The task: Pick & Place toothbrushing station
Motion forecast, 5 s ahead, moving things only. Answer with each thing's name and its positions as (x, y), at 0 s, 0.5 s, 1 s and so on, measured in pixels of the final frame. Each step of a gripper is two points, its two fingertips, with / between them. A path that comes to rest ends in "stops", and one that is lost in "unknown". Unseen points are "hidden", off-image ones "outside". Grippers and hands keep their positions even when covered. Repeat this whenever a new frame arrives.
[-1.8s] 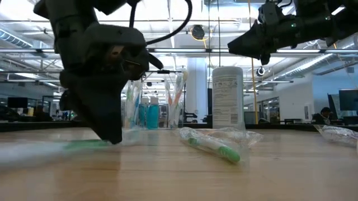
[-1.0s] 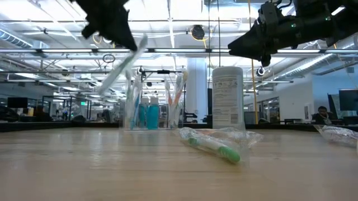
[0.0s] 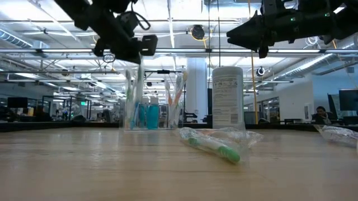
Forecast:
wrapped green toothbrush: (138, 89) (135, 104) (135, 106) (135, 105) (136, 104) stops
robot's left gripper: (140, 61)/(140, 61) (137, 81)/(137, 82) (139, 90)/(140, 90) (141, 91)/(142, 92) (142, 88)/(147, 89) (141, 72)/(150, 71) (149, 56)/(156, 53) (167, 47)/(171, 39) (163, 57)/(167, 50) (162, 59)/(165, 53) (160, 62)/(164, 55)
robot's right gripper: (227, 36)/(228, 41) (227, 34)/(228, 39) (227, 37)/(228, 42) (228, 43)/(229, 47) (228, 43)/(229, 47) (228, 42)/(229, 47) (228, 21)/(227, 29) outside/(210, 7) outside/(279, 14) outside outside

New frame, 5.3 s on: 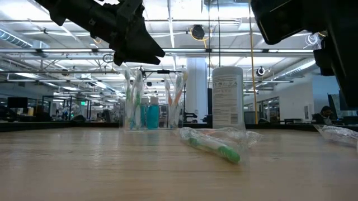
blue mouthwash bottle: hidden hidden hidden (351, 159) (323, 135) (294, 127) (266, 123) (233, 115) (212, 108) (202, 105) (202, 105)
robot's left gripper: (160, 62)/(164, 55) (160, 62)/(164, 55) (160, 62)/(164, 55) (160, 62)/(164, 55) (160, 62)/(164, 55) (164, 52)/(163, 44) (156, 68)/(150, 56) (180, 90)/(176, 74) (183, 100)/(179, 82) (181, 102)/(175, 86) (180, 101)/(175, 88)
robot's right gripper: outside outside outside outside (303, 135)/(297, 140) (278, 121)/(273, 126) (239, 113)/(237, 114) (206, 99)/(206, 101) (183, 89)/(185, 92) stops

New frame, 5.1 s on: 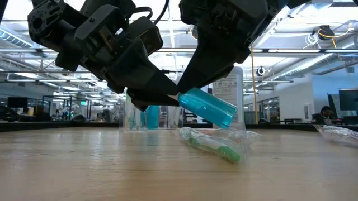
blue mouthwash bottle: (202, 106) (204, 107) (206, 108) (206, 111) (204, 99) (202, 88) (177, 63) (159, 69) (153, 90) (151, 95) (150, 100)
robot's left gripper: (180, 100)/(175, 90) (180, 100)/(177, 93) (183, 96)/(178, 84) (183, 97)/(182, 89) (183, 97)/(182, 90) (183, 88)/(182, 80) (164, 49)/(165, 45) (147, 63)/(149, 62) (147, 85)/(149, 86) (144, 87)/(146, 86) (144, 88)/(147, 88)
robot's right gripper: (182, 89)/(183, 92) (183, 91)/(184, 93) (185, 92)/(186, 94) (186, 93)/(187, 95) (189, 95)/(189, 97) (215, 57)/(212, 64) (216, 37)/(217, 40) (228, 64)/(227, 63) (228, 67)/(228, 65) (225, 64)/(224, 62) (221, 61)/(221, 60)

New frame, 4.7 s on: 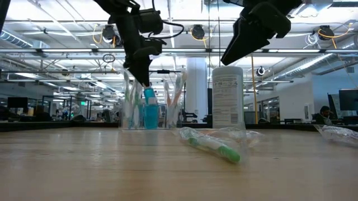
blue mouthwash bottle: (150, 97) (150, 109) (151, 112) stops
robot's left gripper: (145, 87)/(147, 86) (145, 92)/(148, 91) (145, 98)/(148, 99) (141, 83)/(144, 83) (139, 52)/(141, 50) (150, 62)/(151, 60) (160, 54)/(161, 50) (158, 53)/(158, 48) (157, 54)/(157, 49) (155, 56)/(155, 51) (154, 57)/(153, 54)
robot's right gripper: (225, 63)/(223, 62) (219, 58)/(219, 58) (217, 57)/(217, 56) (215, 55)/(216, 55) (206, 45)/(208, 46) (210, 54)/(213, 57) (208, 63)/(209, 74) (305, 77)/(311, 92) outside (337, 130)/(352, 134) (335, 139)/(347, 141)

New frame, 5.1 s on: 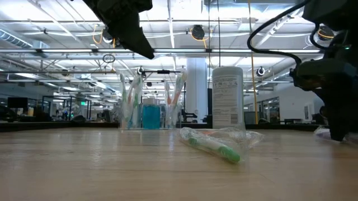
wrapped purple toothbrush: (345, 137) (314, 111) (242, 94) (169, 77) (169, 95) (168, 99) (163, 99) (159, 99) stops
wrapped green toothbrush: (213, 146) (213, 146) (213, 146) (213, 146) (213, 146) (213, 146) (213, 146) (212, 146) (210, 144) (208, 143) (192, 143)
robot's left gripper: (153, 58)/(153, 54) (127, 46)/(128, 43) (119, 34)/(121, 32) (118, 36)/(120, 34) (111, 42)/(114, 41) (112, 44)/(115, 42) (112, 50)/(116, 47) (118, 50)/(124, 44) (152, 69)/(160, 58) (169, 130)/(182, 120) (175, 137)/(188, 127)
robot's right gripper: (339, 146)/(347, 147) (286, 108)/(286, 109) (198, 22)/(199, 22) (171, 50)/(171, 51) (170, 79)/(171, 79) (168, 83)/(172, 84) (167, 73)/(174, 74) (184, 55)/(189, 58) (233, 50)/(233, 57) (269, 31)/(265, 46) (263, 28)/(260, 42)

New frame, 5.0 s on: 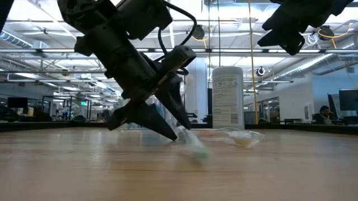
wrapped green toothbrush: (192, 143) (171, 141) (144, 131) (138, 71) (136, 61) (136, 85) (135, 97) (134, 102) (135, 102) stops
robot's left gripper: (175, 137)/(188, 127) (176, 137)/(183, 132) (182, 117)/(183, 116) (160, 26)/(160, 26) (132, 47)/(132, 47) (137, 62)/(138, 63) (142, 77)/(142, 77) (139, 81)/(140, 82) (134, 74)/(142, 76) (137, 44)/(144, 43) (143, 57)/(148, 55)
robot's right gripper: (263, 28)/(260, 42) (263, 28)/(259, 43) (263, 28)/(259, 42) (262, 25)/(258, 40) (262, 23)/(257, 39) (267, 39)/(263, 53) (260, 44)/(258, 57) (239, 59)/(240, 69) (212, 86)/(216, 91) (202, 87)/(205, 93) (212, 48)/(210, 60)

